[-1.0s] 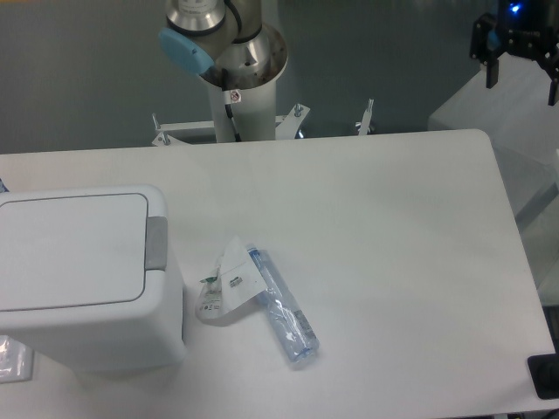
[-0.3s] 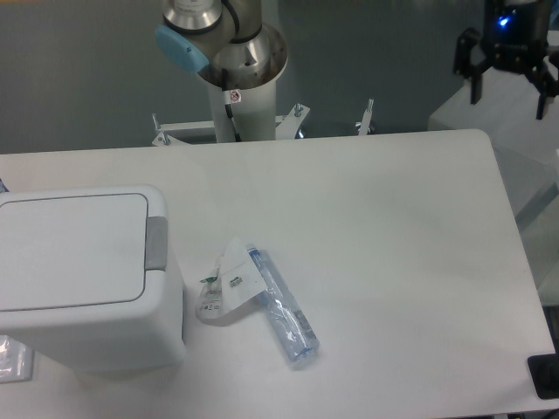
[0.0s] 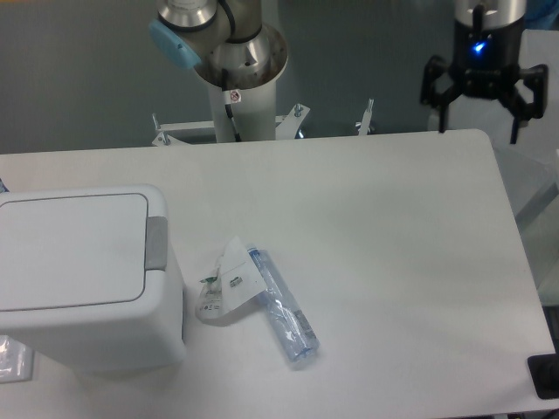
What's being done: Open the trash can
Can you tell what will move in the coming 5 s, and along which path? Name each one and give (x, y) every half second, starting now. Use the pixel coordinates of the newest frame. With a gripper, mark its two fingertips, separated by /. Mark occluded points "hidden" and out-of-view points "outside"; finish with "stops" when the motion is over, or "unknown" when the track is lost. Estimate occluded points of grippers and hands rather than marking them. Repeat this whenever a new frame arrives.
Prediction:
gripper: (514, 142)/(447, 132) (459, 173)/(388, 176) (384, 196)/(315, 196) (324, 214)/(256, 214) (288, 230)/(220, 233) (253, 244)/(185, 246) (233, 251)/(165, 251) (224, 250)/(157, 250) stops

